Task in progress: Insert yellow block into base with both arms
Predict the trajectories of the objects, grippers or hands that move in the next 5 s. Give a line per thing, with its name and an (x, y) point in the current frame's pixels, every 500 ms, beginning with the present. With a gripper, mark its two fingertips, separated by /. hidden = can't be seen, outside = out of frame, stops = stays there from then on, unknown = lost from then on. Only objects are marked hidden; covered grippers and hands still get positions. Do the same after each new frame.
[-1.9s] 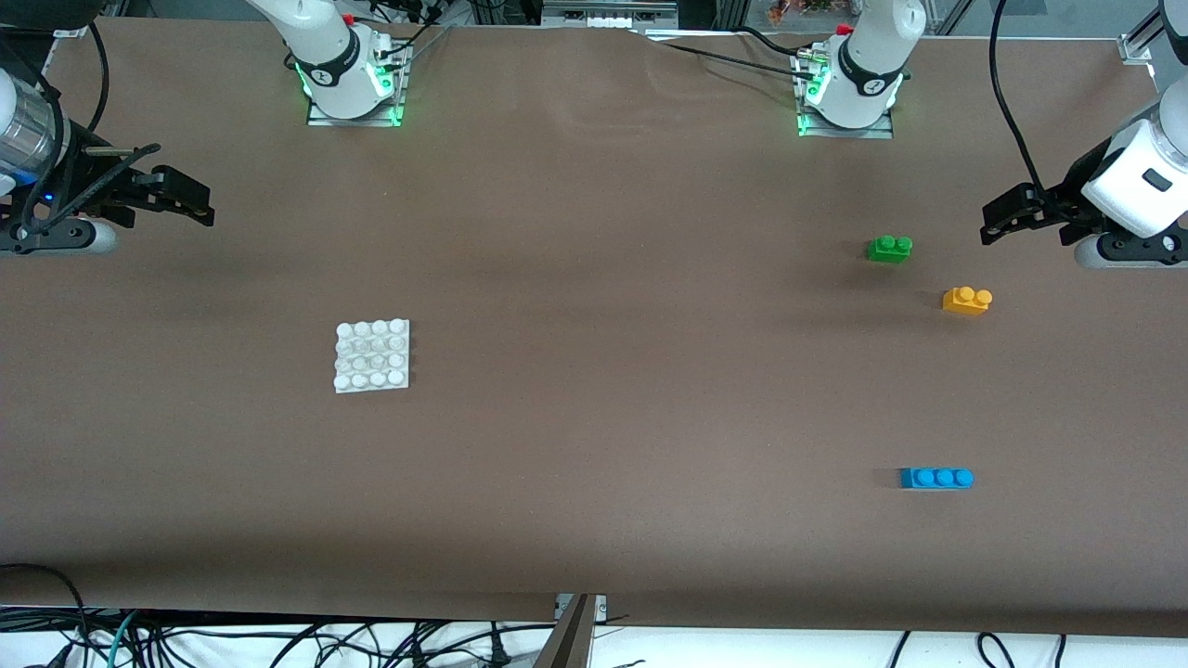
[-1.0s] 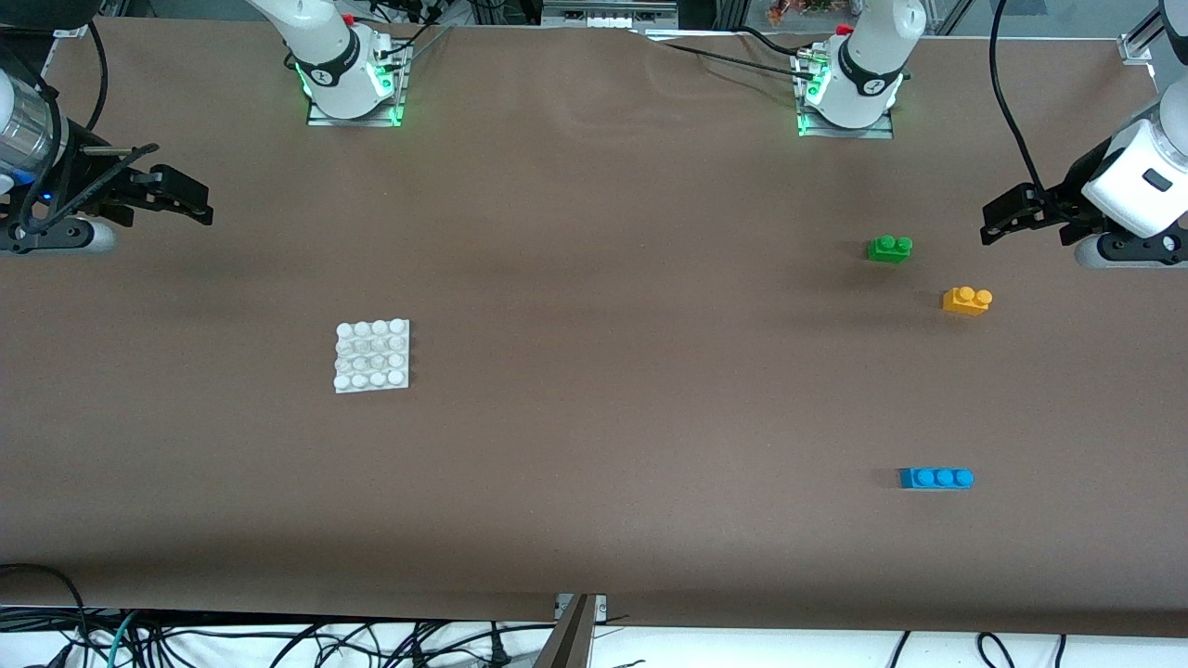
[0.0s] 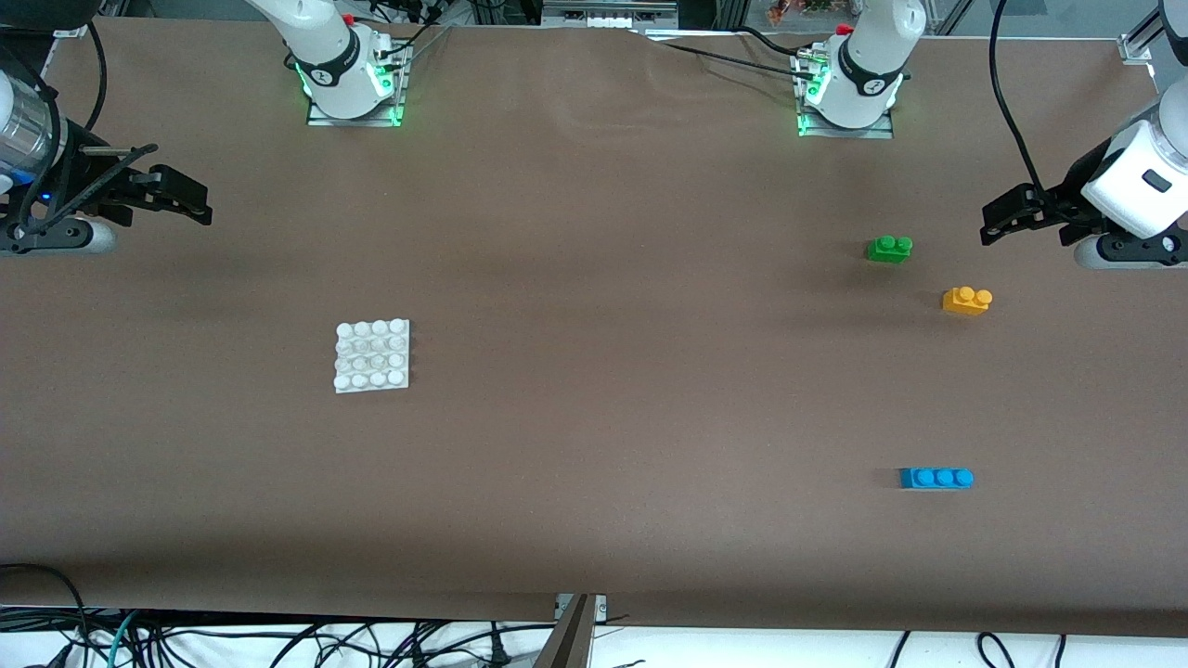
robot's right gripper: (134, 219)/(206, 218) (133, 219)/(206, 217) (133, 219)/(206, 217) (134, 219)/(206, 217) (141, 226)/(212, 224) (180, 261)/(245, 258) (246, 303)/(303, 302) (295, 341)/(346, 343) (314, 355)/(362, 356) (322, 352)/(368, 353) (325, 354)/(369, 355)

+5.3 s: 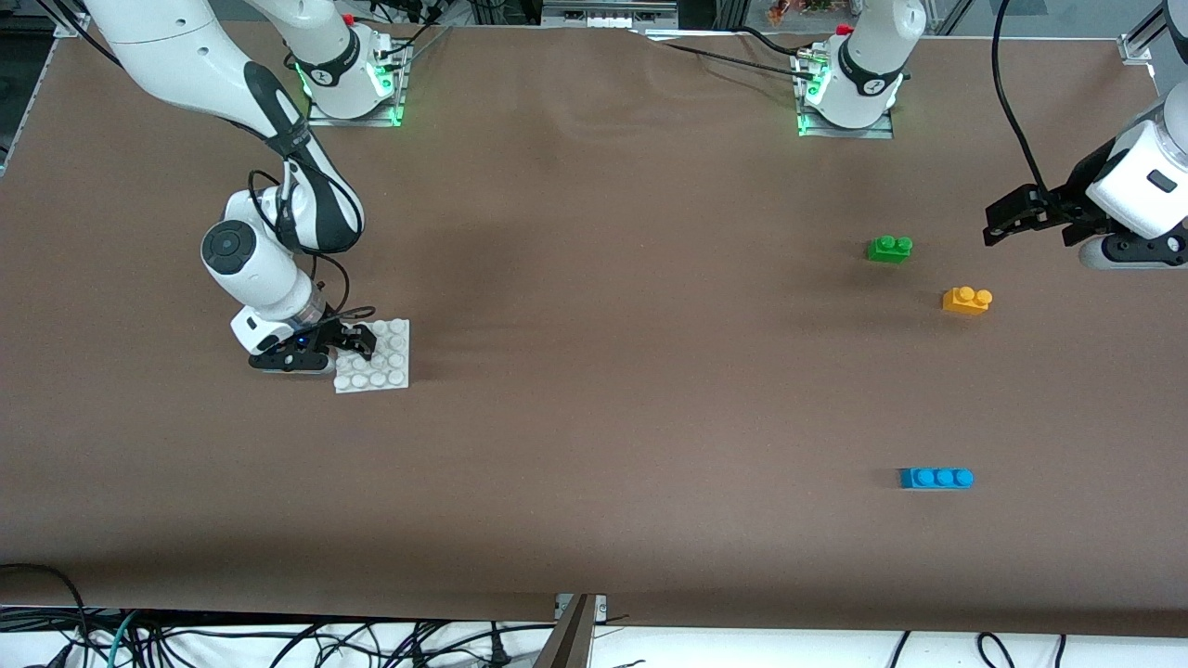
white studded base plate: (371, 356) (371, 356) (379, 356) (379, 356) (390, 354) (443, 345) (506, 338) (558, 330) (610, 322) (618, 319) (620, 318)
robot's right gripper: (327, 355)/(367, 356) (330, 356)/(366, 357) (341, 355)/(376, 357) (342, 355)/(376, 357) (354, 352)/(389, 355) (406, 342)/(440, 344) (471, 332)/(504, 336) (538, 325)/(571, 329) (584, 305)/(618, 305) (593, 297)/(627, 296) (576, 314)/(618, 315)

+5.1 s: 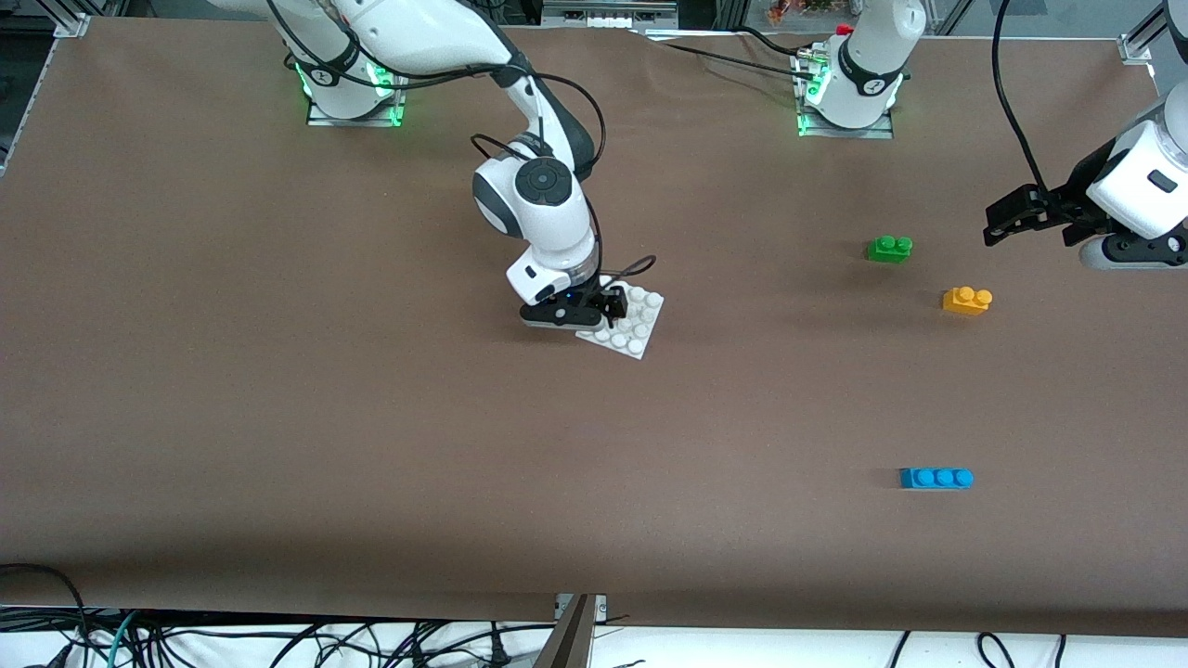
robot's left gripper: (989, 238)/(1062, 237) (989, 238)/(1062, 237) (993, 238)/(1065, 237) (993, 227)/(1062, 222) (990, 247)/(1054, 243) (968, 271)/(1028, 270) (953, 278)/(1006, 284) (954, 286)/(1004, 297) (962, 286)/(1011, 296) (958, 285)/(1007, 295) (952, 287)/(999, 296)
robot's right gripper: (566, 318)/(612, 322) (455, 307)/(512, 316) (273, 262)/(337, 266) (247, 226)/(313, 229) (209, 226)/(277, 222) (195, 222)/(263, 218) (191, 221)/(260, 219) (159, 212)/(233, 211) (159, 212)/(232, 211) (151, 214)/(224, 214) (149, 213)/(222, 214)

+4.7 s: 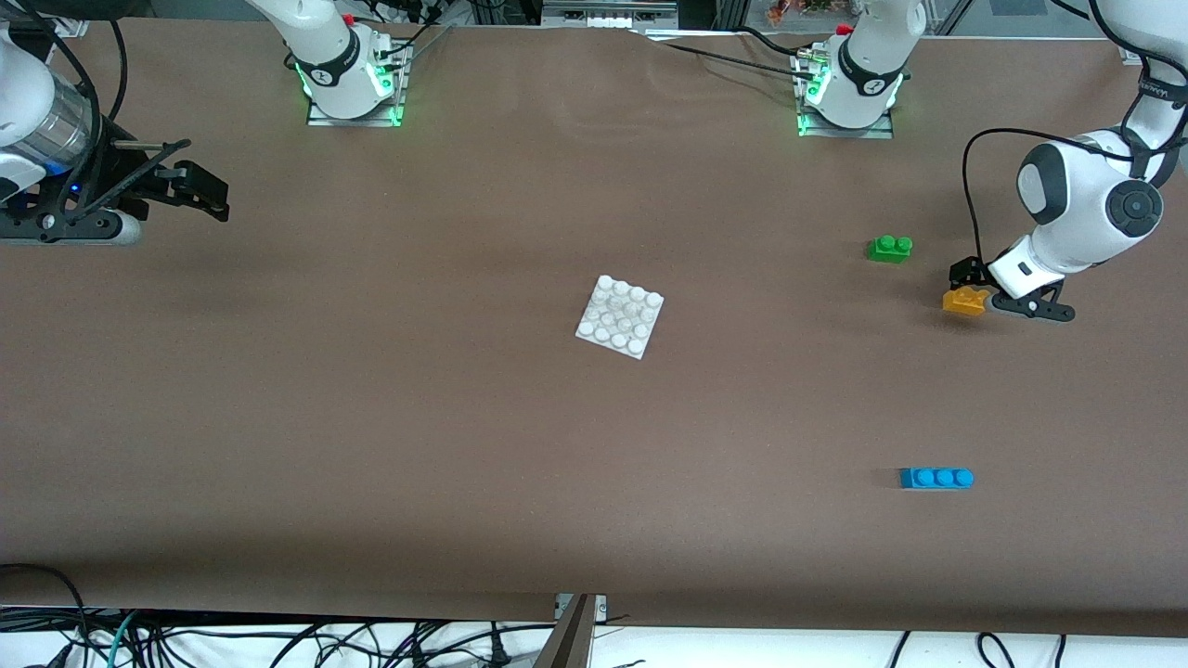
robot's left gripper: (955, 286)/(1003, 295) (946, 289)/(994, 299) (944, 290)/(992, 300) (952, 294)/(983, 301) (963, 296)/(996, 304) (979, 291)/(1016, 304) (888, 292)/(925, 309) (730, 293)/(764, 312) (630, 286)/(662, 301) (613, 286)/(643, 297) (614, 293)/(644, 304)

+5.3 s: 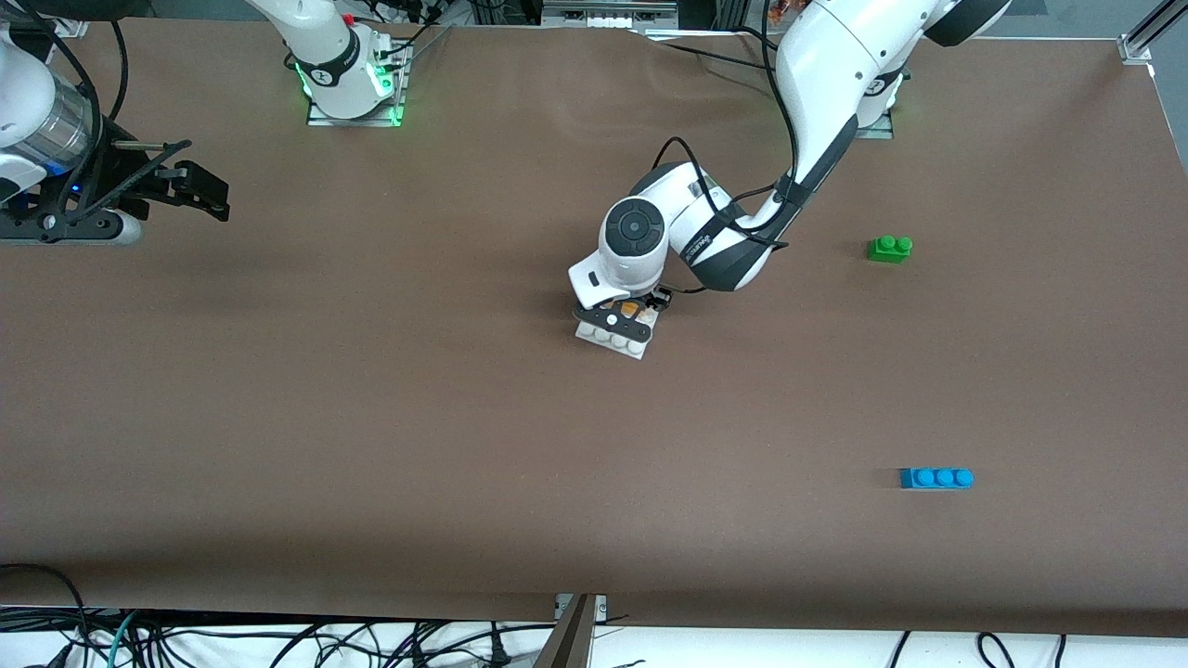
robot's left gripper: (612, 292)/(642, 303) (611, 290)/(641, 301) (610, 293)/(639, 305) (609, 293)/(638, 305) (601, 291)/(645, 307) (640, 294)/(694, 305) (788, 305)/(856, 301) (968, 304)/(1042, 297) (1001, 299)/(1075, 298) (999, 268)/(1070, 264) (979, 247)/(1050, 246)

